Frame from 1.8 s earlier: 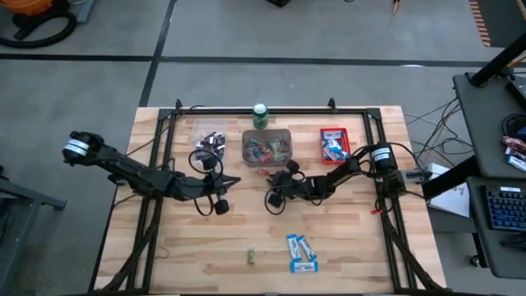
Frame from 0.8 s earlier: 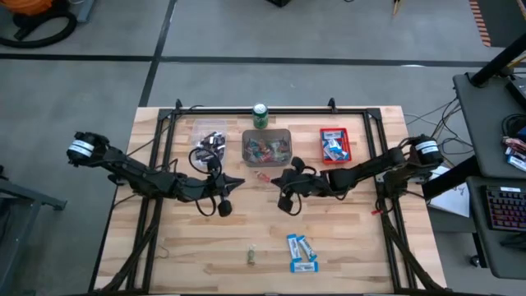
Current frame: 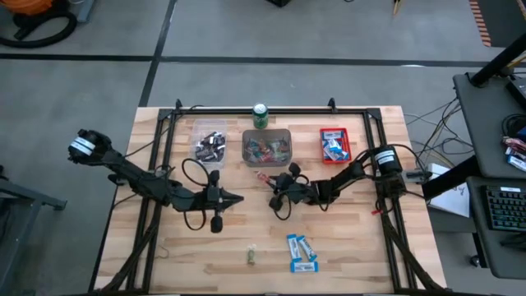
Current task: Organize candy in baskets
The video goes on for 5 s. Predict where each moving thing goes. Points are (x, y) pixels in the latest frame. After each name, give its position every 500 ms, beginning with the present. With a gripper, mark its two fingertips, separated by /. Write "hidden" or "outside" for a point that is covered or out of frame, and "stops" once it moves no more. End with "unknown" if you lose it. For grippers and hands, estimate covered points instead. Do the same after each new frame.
red wrapped candy: (262, 176) (262, 177) (262, 177) (260, 176) (264, 167) (268, 157) stops
green wrapped candy: (251, 256) (251, 256) (251, 256) (251, 256) (251, 256) (251, 256) (250, 255) (250, 255) (249, 254) (248, 235) (256, 208)
robot's left gripper: (244, 199)/(244, 199) (244, 199)/(244, 199) (244, 199)/(244, 199) (241, 202)/(241, 202) (241, 201)/(241, 201) (242, 204)/(242, 204) (246, 233)/(246, 237) (253, 244)/(253, 254) (251, 246)/(251, 252) (249, 240)/(249, 240) (256, 200)/(256, 200)
robot's right gripper: (266, 181)/(268, 177) (266, 184)/(271, 175) (268, 181)/(268, 180) (265, 177)/(265, 177) (273, 146)/(274, 146) (273, 149)/(277, 144) (284, 180)/(286, 172) (289, 198)/(290, 189) (290, 200)/(290, 192) (289, 202)/(290, 194) (282, 200)/(282, 191)

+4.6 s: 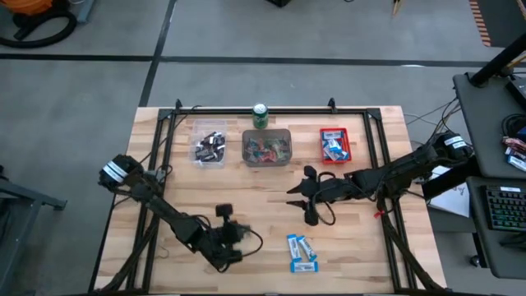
green wrapped candy: (247, 230) (258, 202) (258, 202) (258, 201) (260, 189) (266, 161) (273, 145) stops
robot's left gripper: (249, 229)/(249, 229) (259, 198)/(259, 198) (261, 197)/(261, 197) (262, 198)/(262, 198) (262, 196)/(264, 200) (246, 178)/(251, 186) (238, 177)/(244, 184) (244, 201)/(246, 210) (244, 208)/(245, 217) stops
robot's right gripper: (287, 202)/(287, 194) (280, 202)/(280, 193) (265, 207)/(265, 198) (263, 200)/(263, 199) (264, 193)/(264, 193) (271, 151)/(271, 151) (277, 137)/(279, 134) (282, 187)/(285, 180) (304, 233)/(310, 226) (308, 243)/(314, 237) (304, 250)/(310, 243)

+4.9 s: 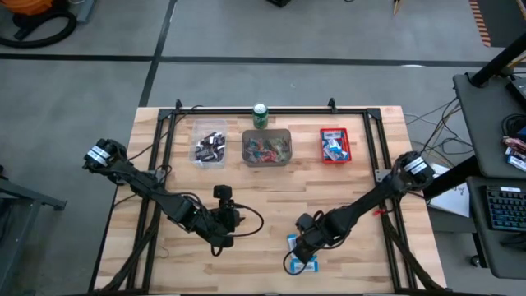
blue and white candy bar: (307, 247) (306, 248) (306, 235) hidden hidden hidden (332, 146) stops
blue and white candy bar: (293, 247) (293, 247) (293, 247) (293, 247) (293, 247) (293, 247) (293, 247) (291, 245) (286, 240) (281, 235) (279, 233)
robot's left gripper: (244, 207)/(244, 216) (244, 207)/(244, 216) (233, 215)/(232, 224) (222, 216)/(222, 225) (216, 201)/(217, 207) (226, 209)/(228, 214) (242, 218)/(246, 227) (253, 226)/(257, 236) (253, 221)/(257, 232) (253, 220)/(258, 231) (257, 224)/(261, 235)
robot's right gripper: (306, 248)/(312, 241) (302, 248)/(307, 243) (305, 232)/(306, 231) (322, 167)/(322, 167) (336, 139)/(339, 137) (325, 145)/(330, 141) (308, 186)/(310, 180) (303, 229)/(301, 222) (293, 247)/(293, 246) (277, 226)/(277, 226) (283, 224)/(283, 223)

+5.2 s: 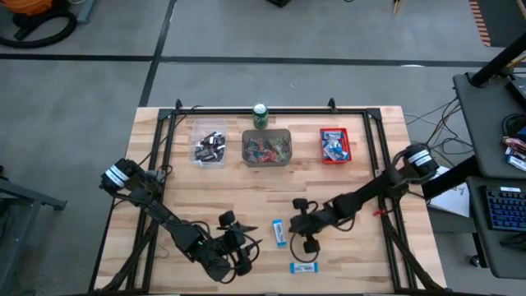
blue and white candy bar: (279, 233) (256, 234) (247, 234) (248, 231) (246, 225) (258, 220) (278, 247) (283, 254) stops
robot's left gripper: (257, 228)/(261, 239) (244, 230)/(250, 239) (238, 231)/(242, 240) (240, 228)/(242, 235) (241, 229)/(241, 229) (249, 220)/(249, 220) (267, 225)/(267, 225) (259, 222)/(259, 222) stops
robot's right gripper: (289, 231)/(289, 231) (263, 235)/(263, 235) (265, 228)/(265, 228) (279, 222)/(279, 222) (281, 217)/(281, 217) (286, 215)/(286, 215) (283, 218)/(283, 218) (284, 221)/(284, 221) (291, 230)/(291, 230) (295, 244)/(295, 242) (297, 256)/(294, 245)

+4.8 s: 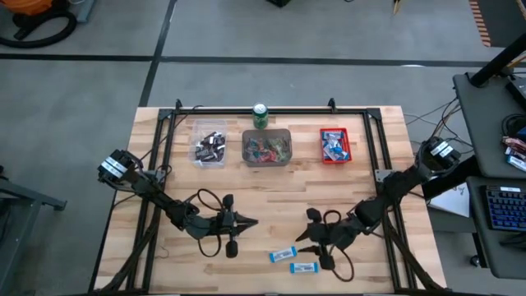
blue and white candy bar: (283, 254) (283, 254) (282, 253) (280, 251) (279, 247) (296, 217) (317, 180) (334, 149) stops
robot's left gripper: (258, 222)/(258, 222) (259, 222)/(259, 222) (259, 222)/(259, 222) (259, 222)/(259, 222) (259, 222)/(259, 222) (254, 219)/(254, 219) (245, 210)/(245, 210) (245, 211)/(245, 211) (245, 211)/(245, 211) (260, 224)/(260, 226) (275, 234)/(277, 244)
robot's right gripper: (299, 252)/(297, 243) (289, 257)/(287, 245) (284, 258)/(282, 247) (281, 252)/(280, 245) (279, 249)/(278, 245) (281, 224)/(281, 220) (321, 155)/(324, 153) (334, 142)/(339, 140) (328, 143)/(334, 140) (317, 178)/(320, 174) (317, 249)/(316, 244)

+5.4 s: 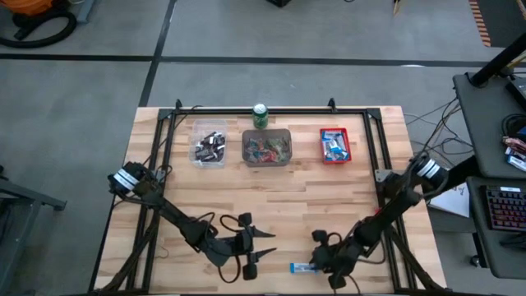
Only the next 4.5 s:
blue and white candy bar: (304, 267) (296, 255) (295, 252) (295, 249) (294, 248) (293, 247) (293, 245) stops
robot's left gripper: (275, 237)/(277, 248) (275, 237)/(276, 248) (278, 234)/(280, 249) (296, 237)/(297, 250) (295, 238)/(294, 249) (291, 241)/(289, 252) (285, 240)/(285, 246) (287, 244)/(287, 244) stops
robot's right gripper: (311, 269)/(310, 265) (297, 247)/(297, 243) (297, 246)/(296, 242) (308, 264)/(307, 260) (308, 254)/(308, 250) (309, 251)/(309, 248) (308, 252)/(308, 248) (308, 248)/(308, 244) (308, 249)/(308, 240) (307, 248)/(305, 235)

